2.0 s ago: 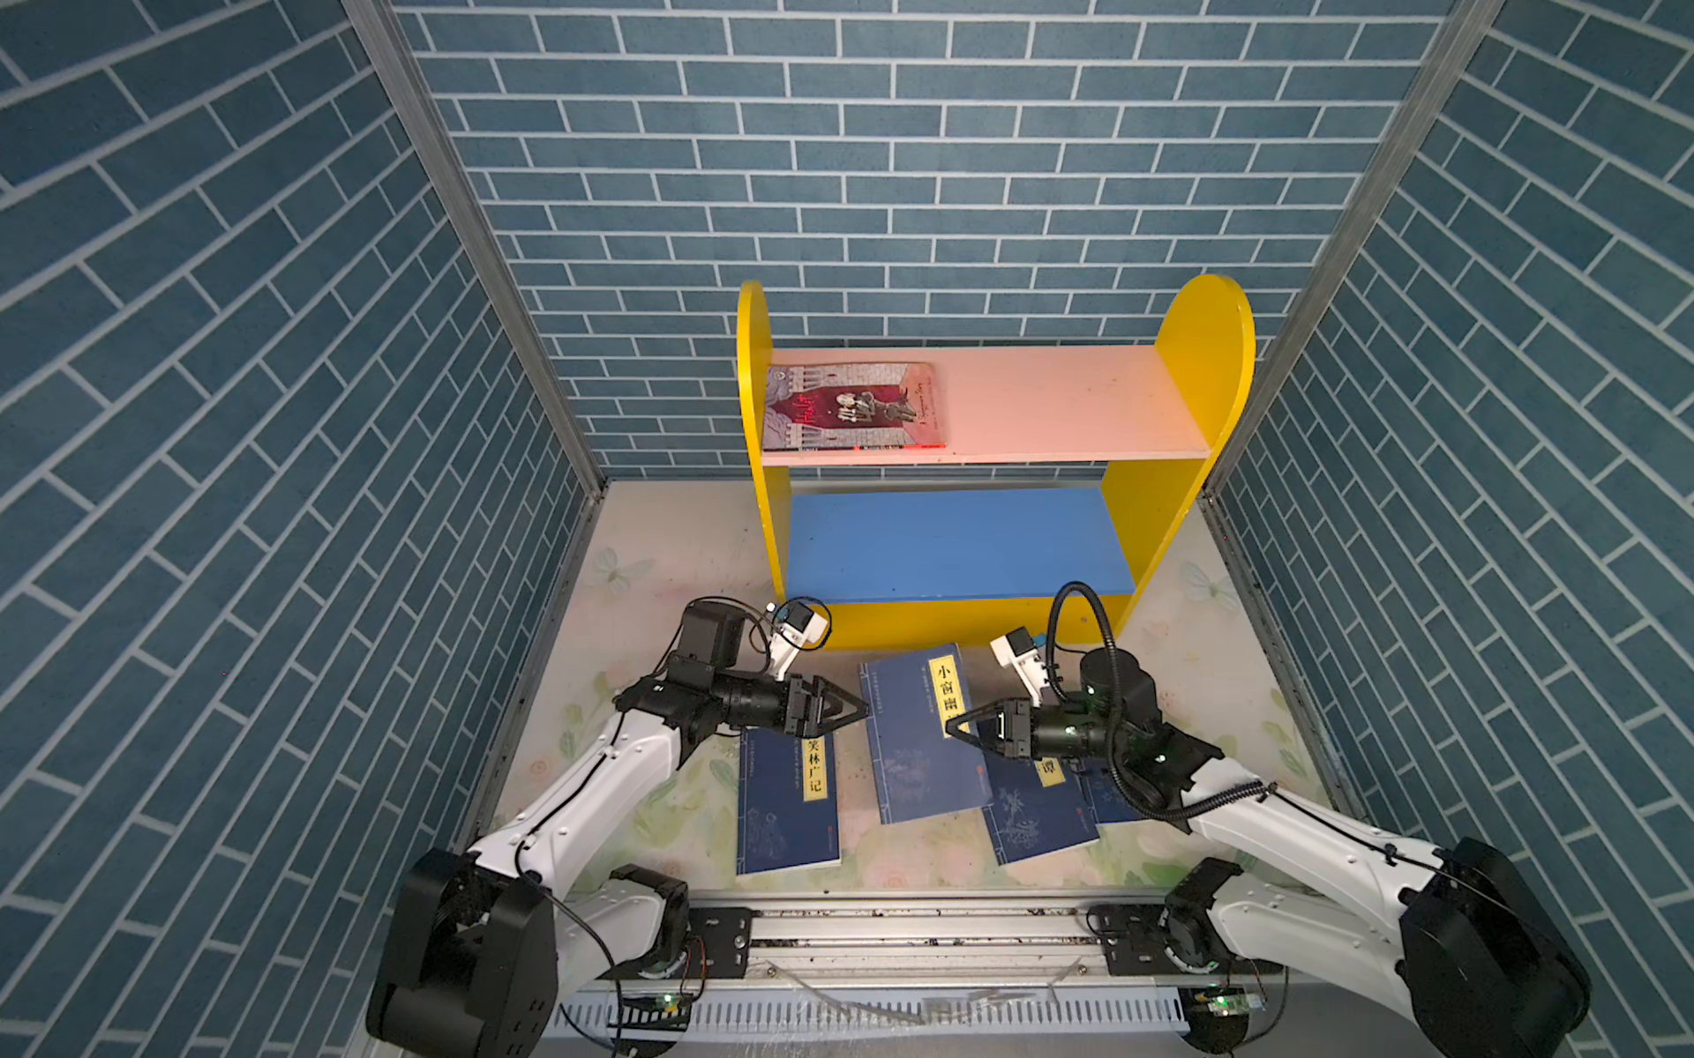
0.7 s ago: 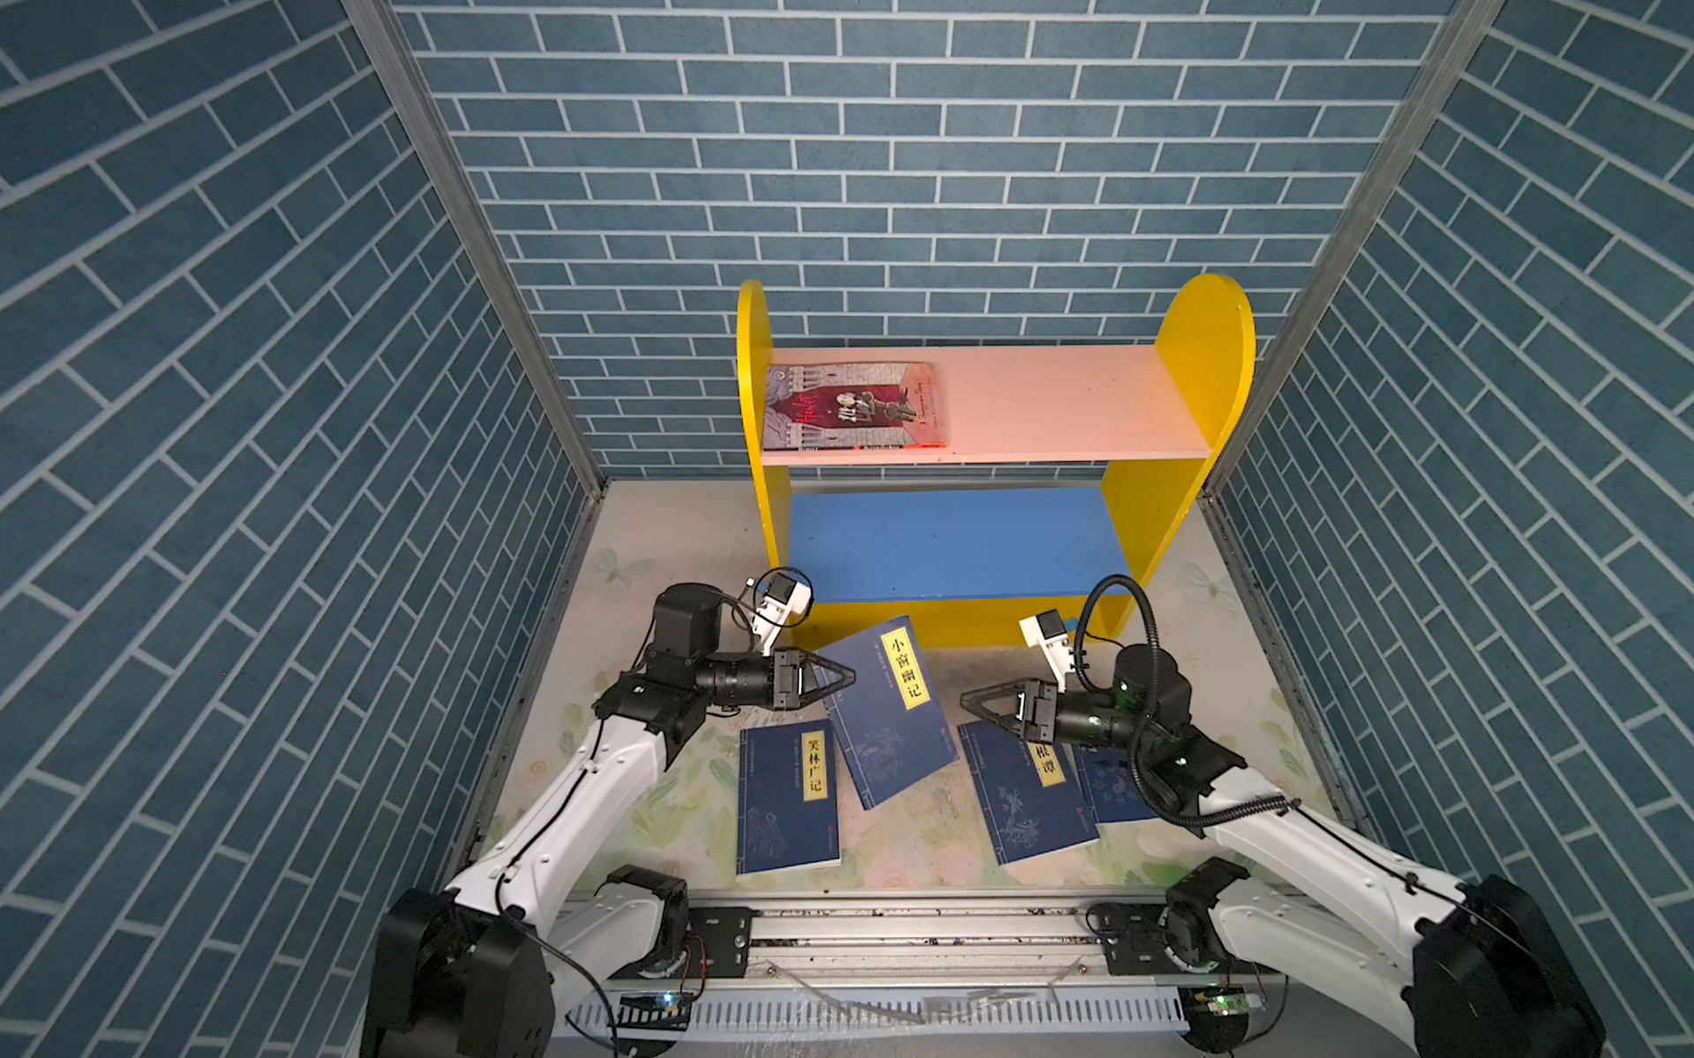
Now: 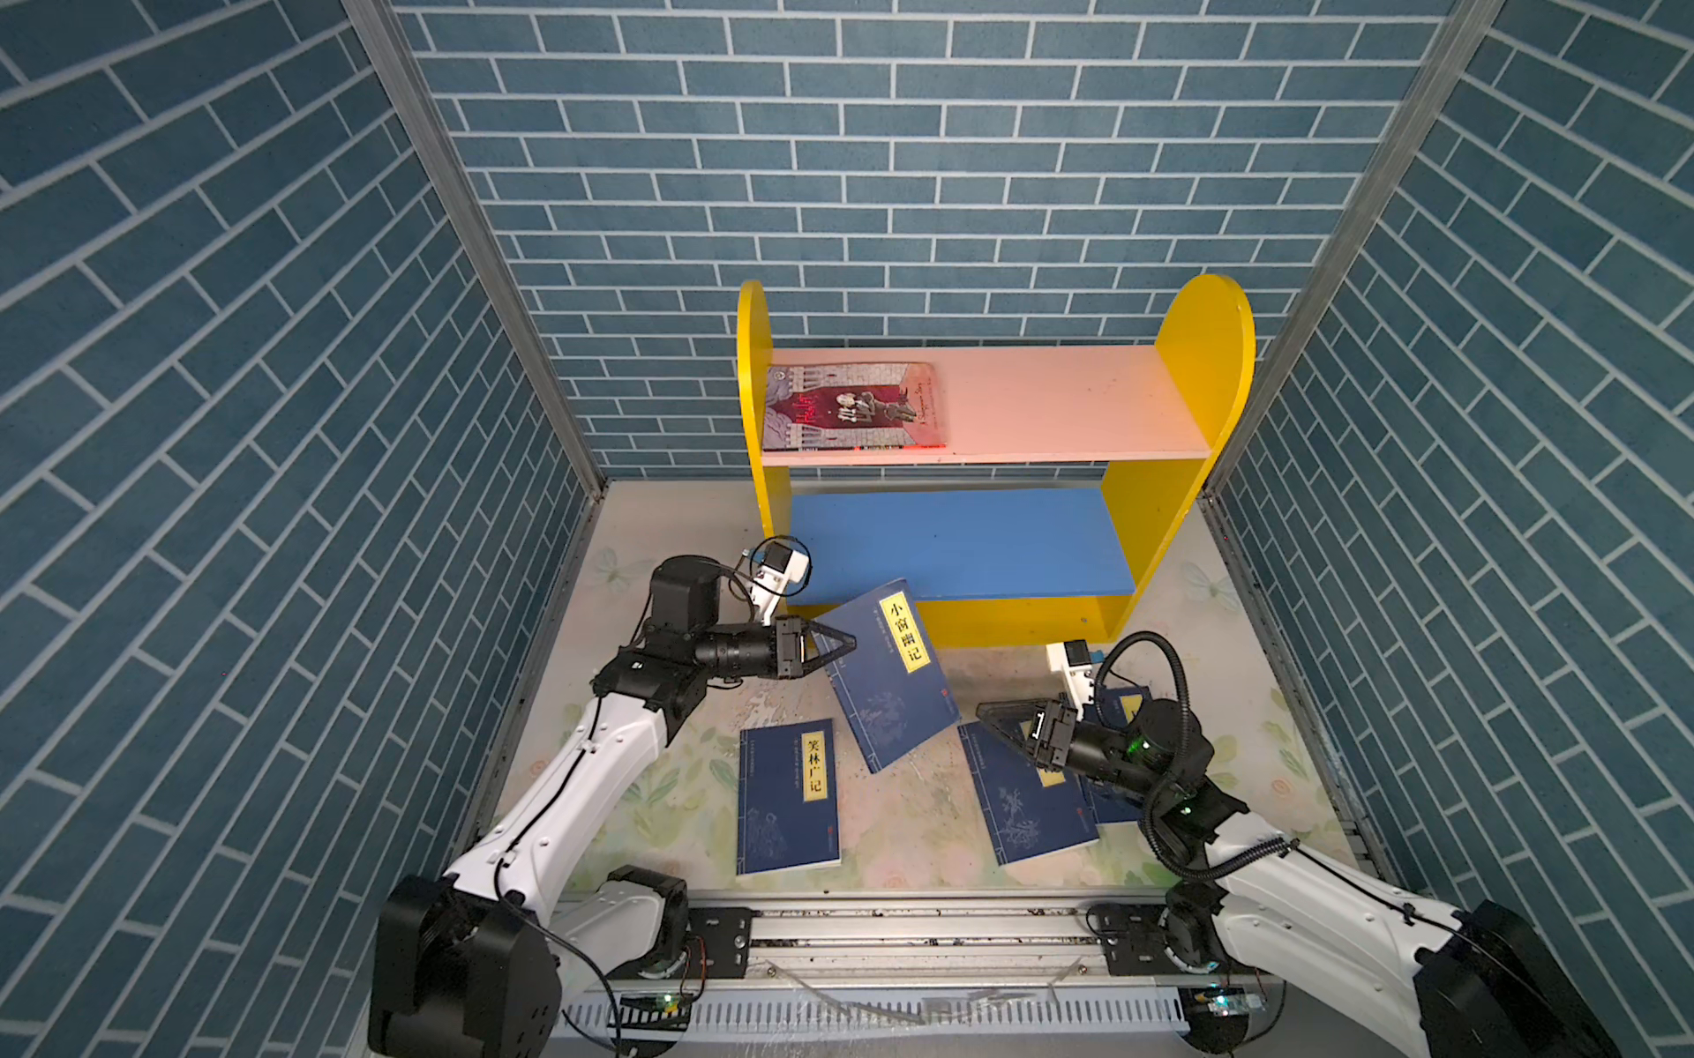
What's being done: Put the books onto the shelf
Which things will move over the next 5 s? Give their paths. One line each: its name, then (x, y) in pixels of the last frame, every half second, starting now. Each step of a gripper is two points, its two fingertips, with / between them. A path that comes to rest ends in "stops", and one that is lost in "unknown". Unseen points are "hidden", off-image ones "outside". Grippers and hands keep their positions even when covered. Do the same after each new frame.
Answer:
navy book with yellow label: (887, 677) (892, 652) (895, 630) (893, 629) (892, 632) (917, 643) (932, 675) (936, 707) (929, 709) (916, 701) (907, 681)
robot's left gripper: (851, 641)/(853, 641) (853, 615)/(855, 614) (857, 600)/(859, 598) (856, 599)/(857, 597) (849, 611)/(855, 607) (833, 666)/(850, 668) (831, 664)/(842, 675) (821, 644)/(835, 649) (838, 662)/(845, 662) (855, 677)/(857, 673) (861, 664)/(861, 664)
robot's right gripper: (979, 709)/(981, 717) (962, 709)/(962, 716) (934, 680)/(930, 687) (922, 663)/(919, 669) (922, 661)/(922, 662) (941, 668)/(941, 669) (976, 699)/(976, 698) (986, 727)/(986, 726) (982, 724)/(982, 723) (967, 712)/(967, 711) (954, 695)/(954, 694)

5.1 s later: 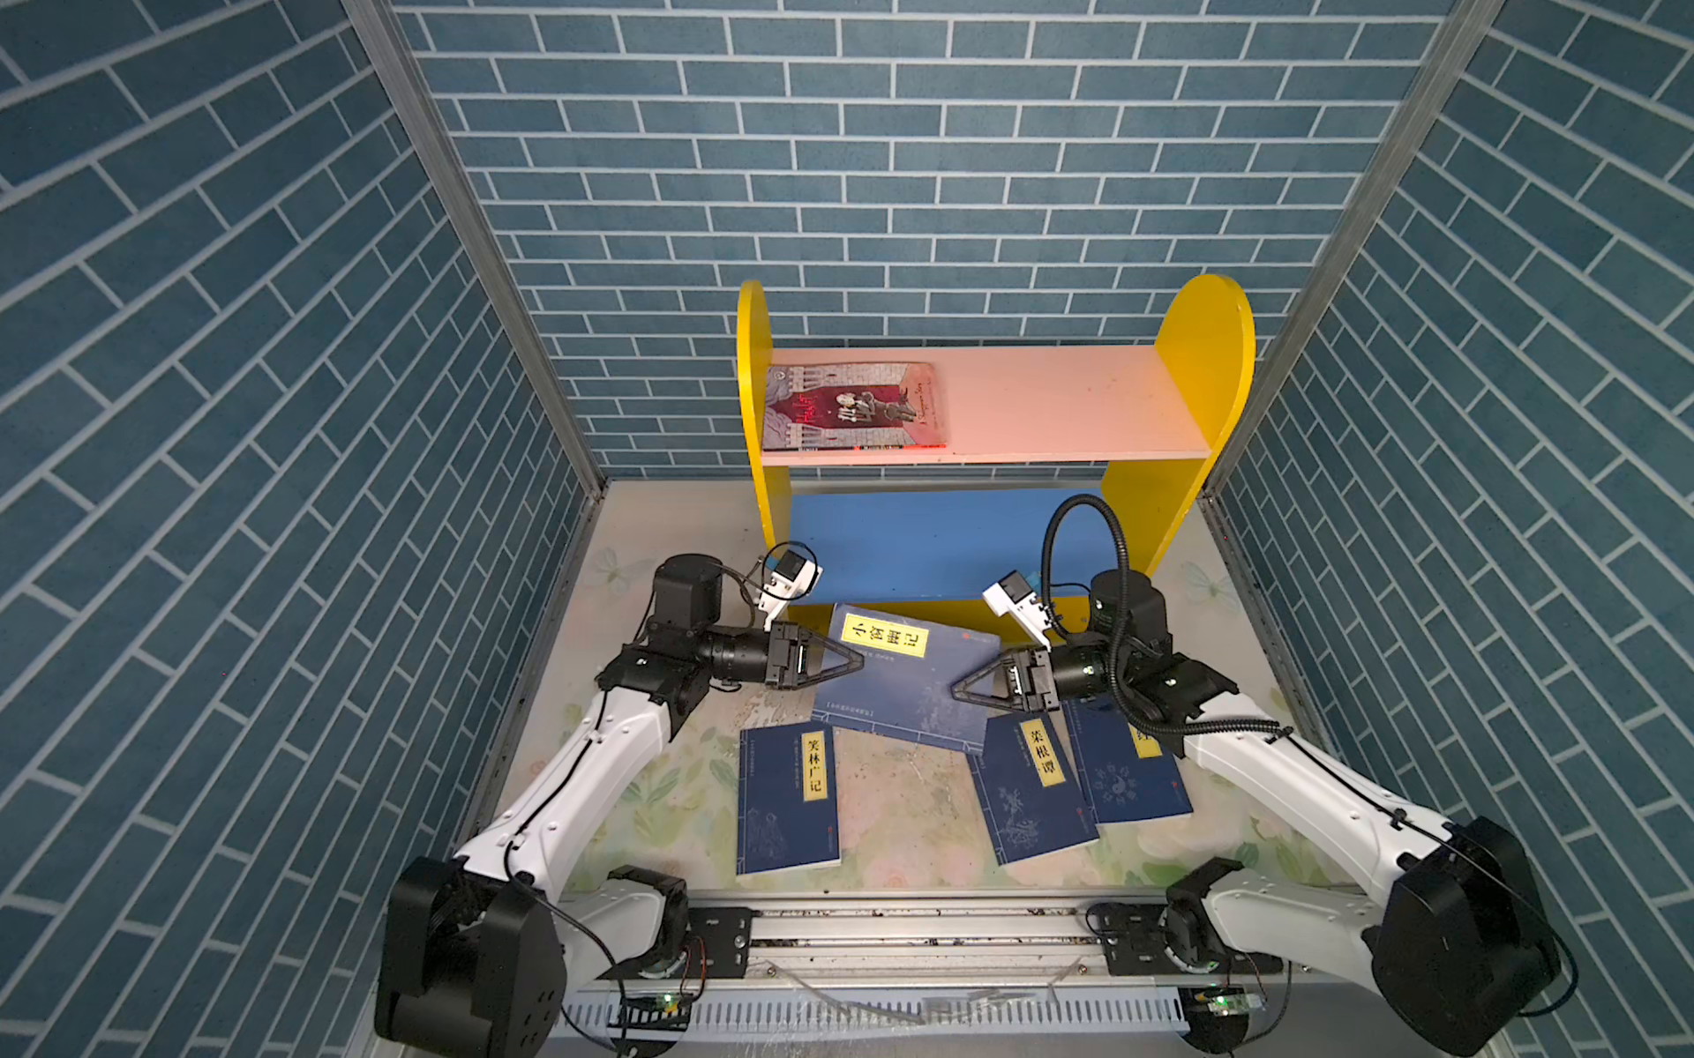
navy book with yellow label: (905, 677) (895, 648) (887, 635) (885, 603) (884, 578) (873, 560) stops
robot's left gripper: (860, 661)/(861, 660) (850, 637)/(851, 637) (844, 627)/(846, 626) (789, 628)/(818, 627) (771, 612)/(806, 618) (768, 610)/(804, 618) (767, 608)/(803, 616) (767, 608)/(803, 616) (766, 608)/(802, 615) (732, 609)/(780, 619) (709, 627)/(761, 643)
robot's right gripper: (953, 691)/(953, 689) (953, 686)/(953, 686) (946, 666)/(944, 666) (948, 630)/(948, 631) (937, 604)/(937, 606) (923, 581)/(923, 583) (915, 574)/(916, 577) (910, 571)/(915, 582) (920, 562)/(932, 573) (924, 560)/(938, 570) (910, 564)/(922, 572)

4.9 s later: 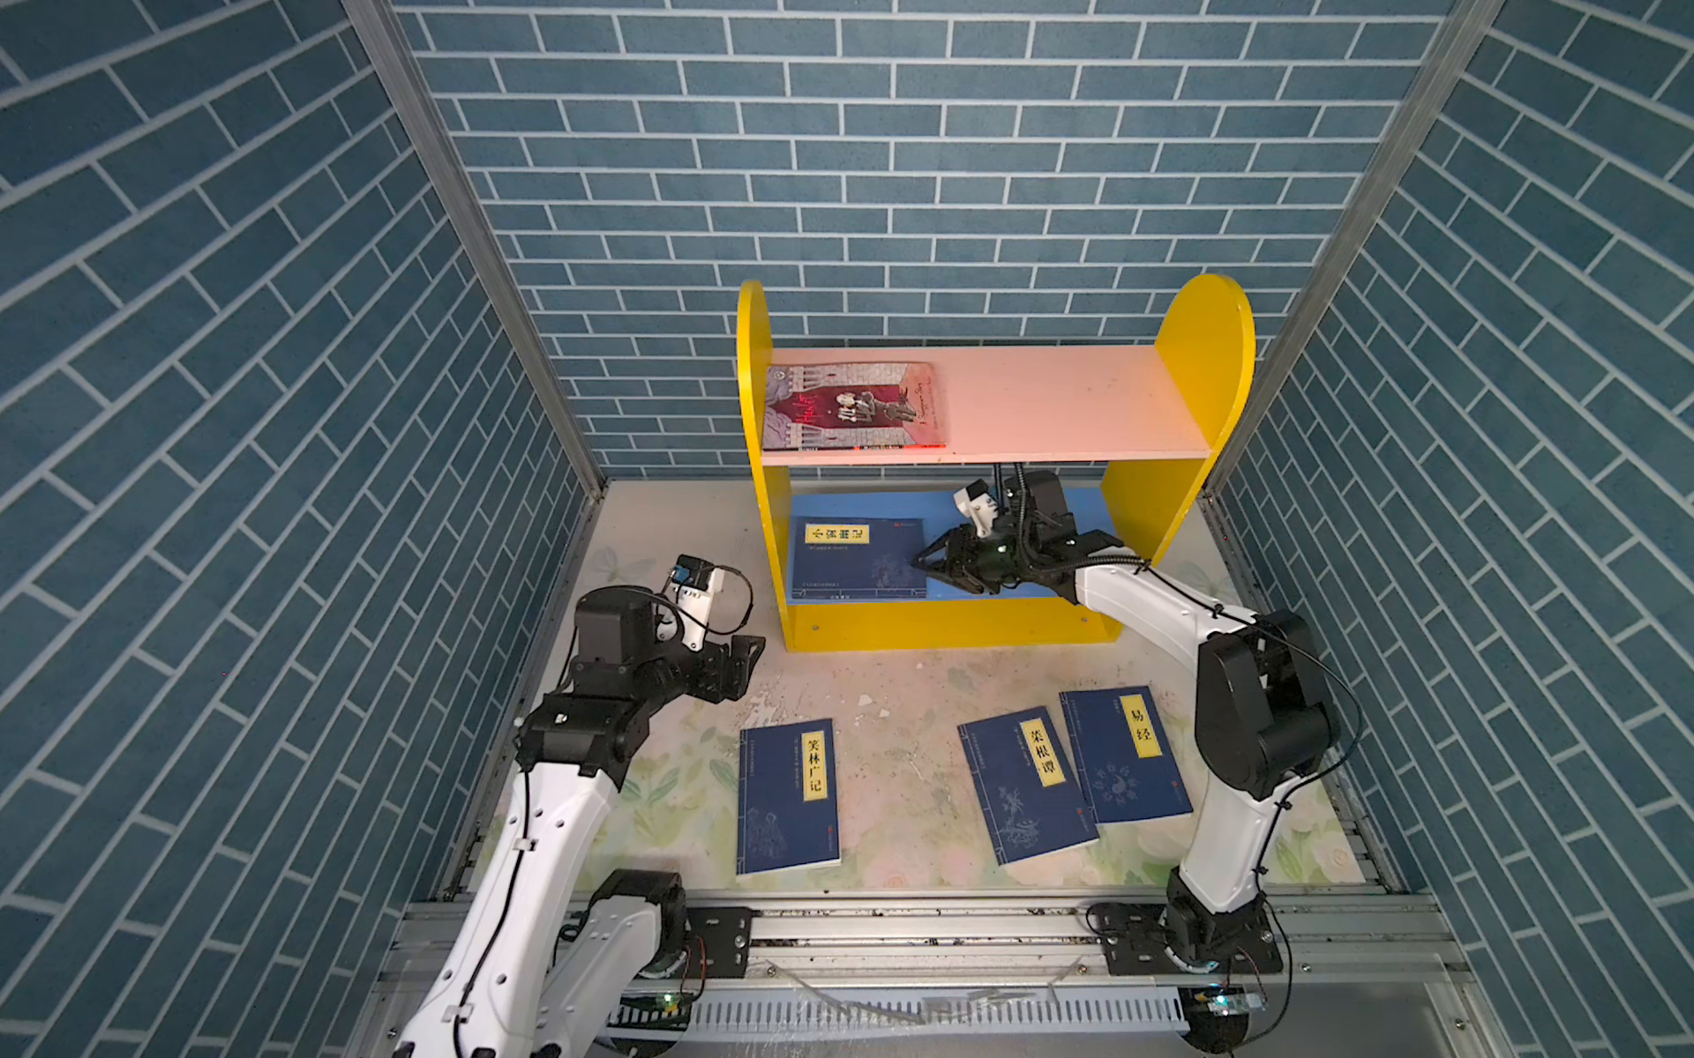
navy book with floral print: (1027, 783) (1027, 783) (1027, 783) (1027, 783) (1027, 783) (1027, 783) (1027, 783) (1027, 783) (1017, 783) (983, 787) (971, 788)
robot's left gripper: (710, 627)/(762, 643) (710, 627)/(763, 644) (715, 628)/(766, 645) (716, 628)/(767, 645) (717, 640)/(768, 651) (733, 657)/(781, 665) (768, 670)/(806, 679) (795, 685)/(823, 689) (806, 702)/(834, 701) (827, 724)/(856, 723) (876, 750)/(905, 756)
robot's right gripper: (911, 562)/(924, 570) (913, 553)/(928, 561) (907, 544)/(923, 552) (898, 542)/(913, 550) (907, 544)/(924, 552) (955, 593)/(975, 601) (999, 672)/(1019, 675) (1050, 762)/(1079, 769) (1037, 766)/(1066, 773) (989, 775)/(1014, 782) (1001, 779)/(1027, 788)

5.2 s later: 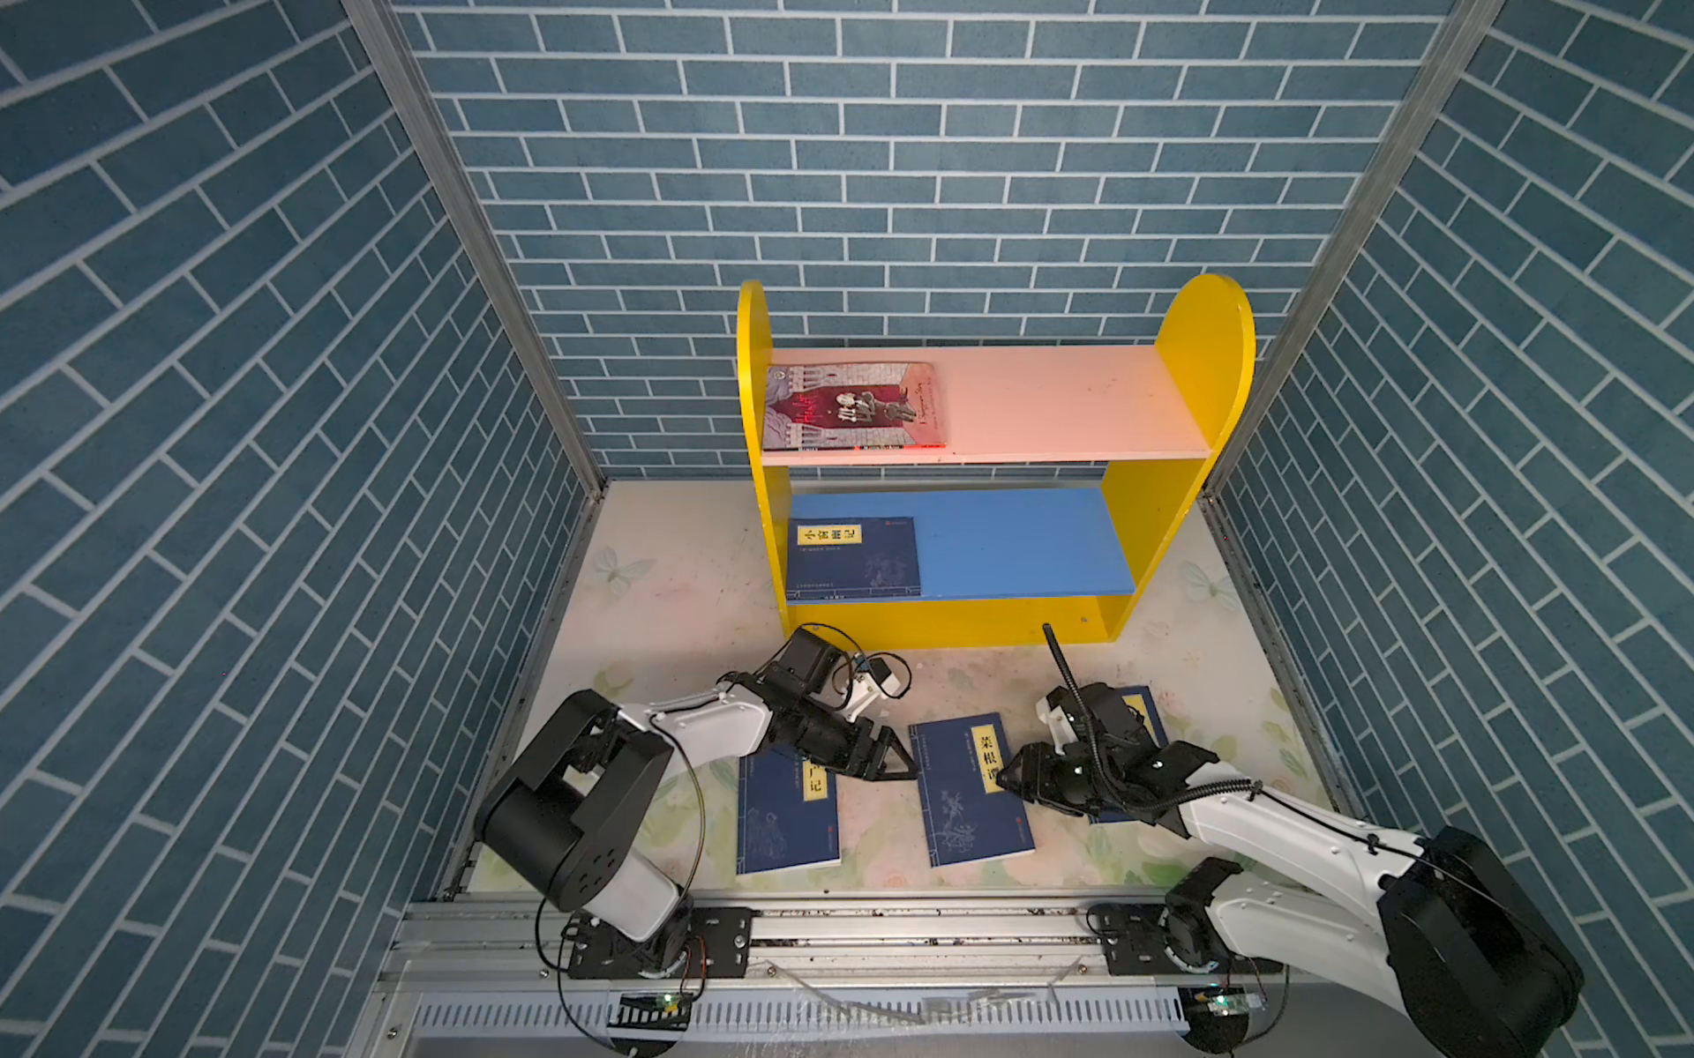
navy book with floral print: (971, 788) (960, 788) (955, 785) (953, 778) (951, 753) (940, 740) (927, 736) (916, 713) (903, 663) (889, 614) (892, 606)
robot's left gripper: (886, 769)/(916, 775) (903, 780)/(933, 787) (905, 774)/(935, 783) (900, 764)/(930, 778) (862, 719)/(888, 732) (879, 717)/(893, 721) (891, 705)/(892, 705) (881, 684)/(882, 685) (861, 630)/(864, 630) (854, 594)/(855, 593) (853, 589)/(855, 588)
robot's right gripper: (998, 782)/(1024, 791) (980, 787)/(1001, 797) (983, 794)/(993, 800) (985, 787)/(988, 789) (988, 751)/(990, 753) (972, 736)/(973, 737) (960, 733)/(961, 734) (983, 693)/(996, 698) (999, 697)/(1000, 706) (958, 694)/(958, 702) (932, 645)/(926, 652)

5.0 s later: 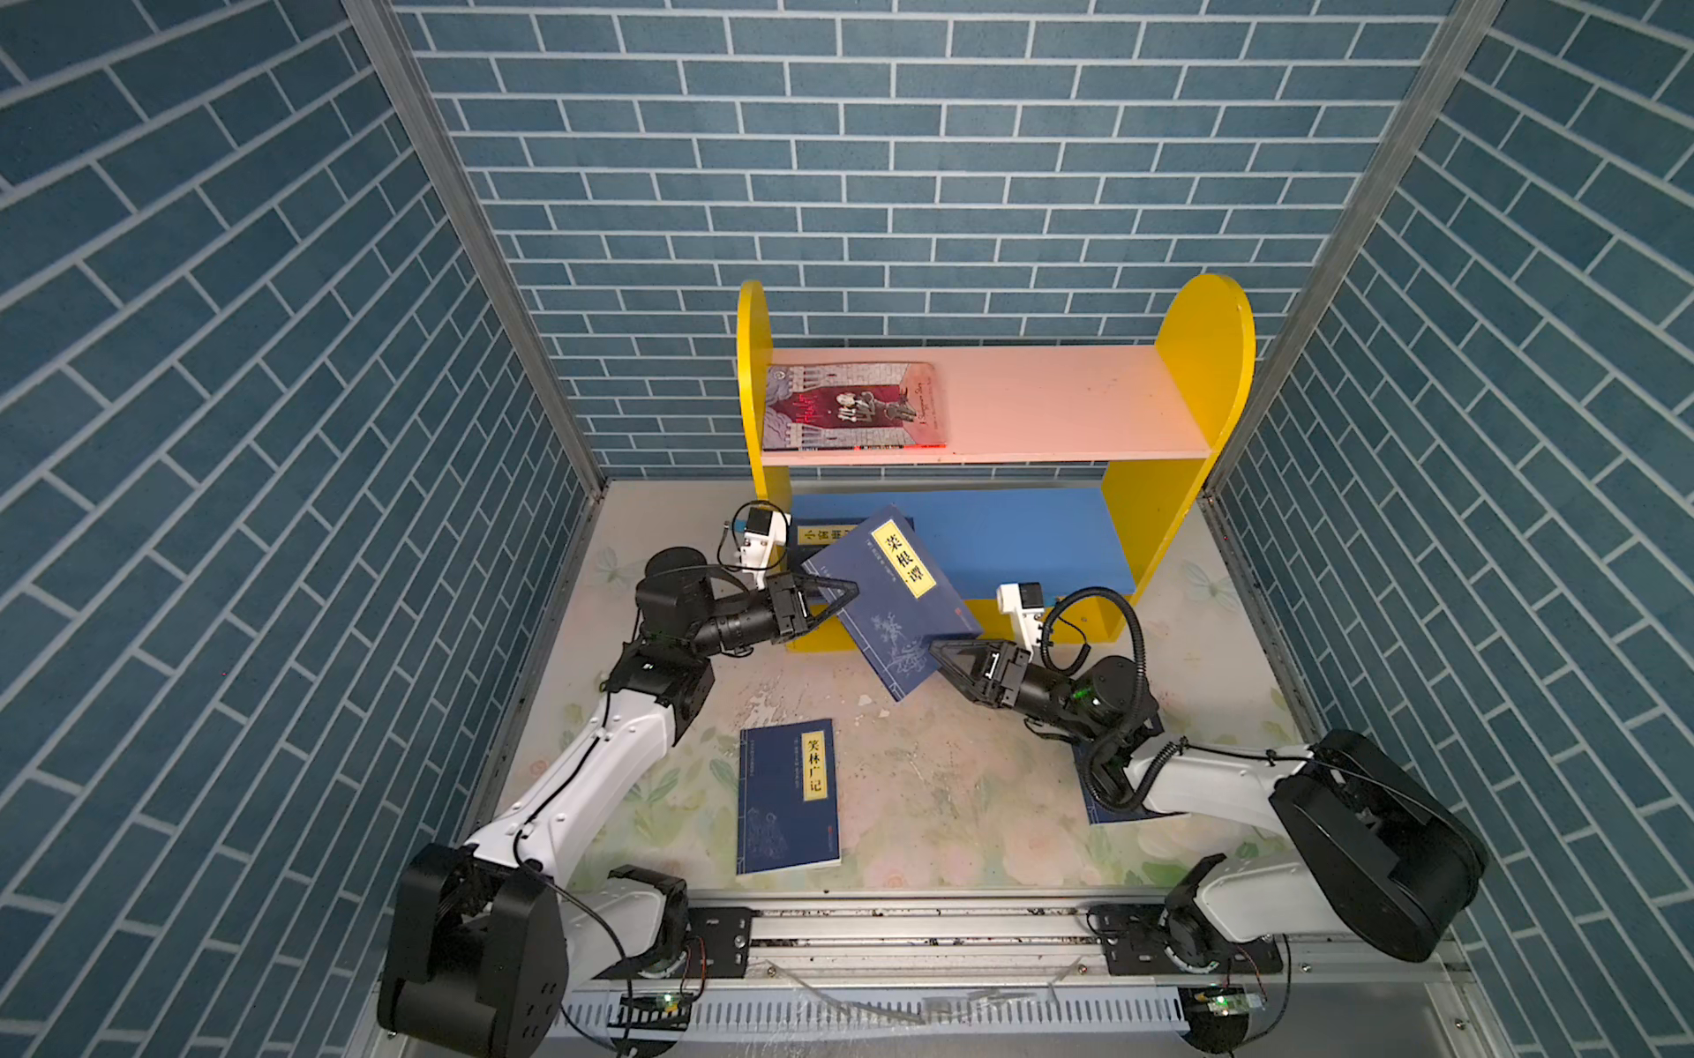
navy book with floral print: (892, 606) (889, 608) (903, 630) (921, 665) (917, 680) (907, 656) (895, 617) (894, 612) (889, 600) (887, 576) (875, 561)
robot's left gripper: (853, 589)/(855, 588) (850, 594)/(852, 593) (822, 634)/(840, 627) (835, 675)/(845, 676) (853, 685)/(857, 684) (856, 659)/(857, 658) (847, 620)/(849, 620) (846, 626)/(847, 625) (811, 633)/(833, 628) (775, 616)/(808, 625) (770, 617)/(803, 627)
robot's right gripper: (932, 645)/(926, 652) (929, 640)/(928, 642) (944, 643)/(944, 644) (973, 694)/(973, 694) (972, 698)/(972, 698) (964, 681)/(964, 681) (961, 672)/(959, 673) (952, 658)/(951, 659) (949, 638)/(949, 639) (947, 609)/(948, 610) (932, 591)/(932, 592)

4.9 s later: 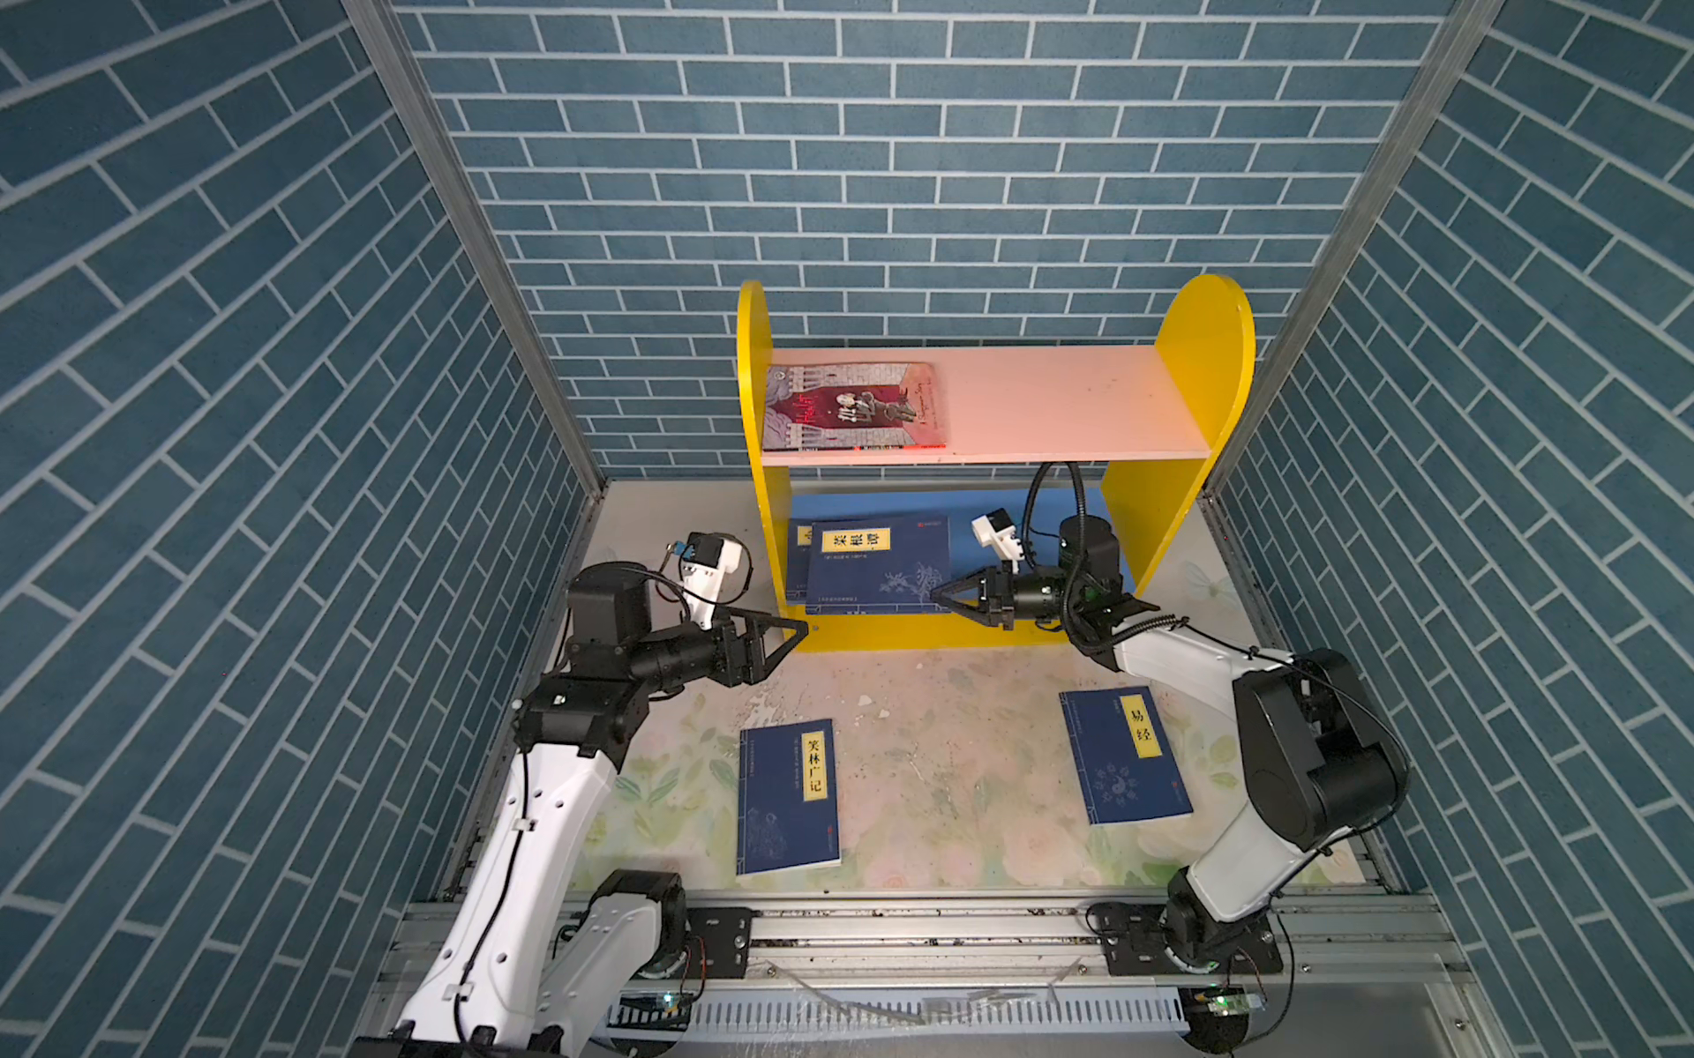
robot's left gripper: (772, 617)/(805, 627) (762, 610)/(797, 621) (767, 608)/(801, 620) (768, 610)/(801, 622) (768, 611)/(801, 624) (767, 613)/(801, 626) (767, 614)/(801, 628) (767, 618)/(801, 631) (766, 618)/(800, 632) (738, 617)/(783, 633) (720, 620)/(769, 636)

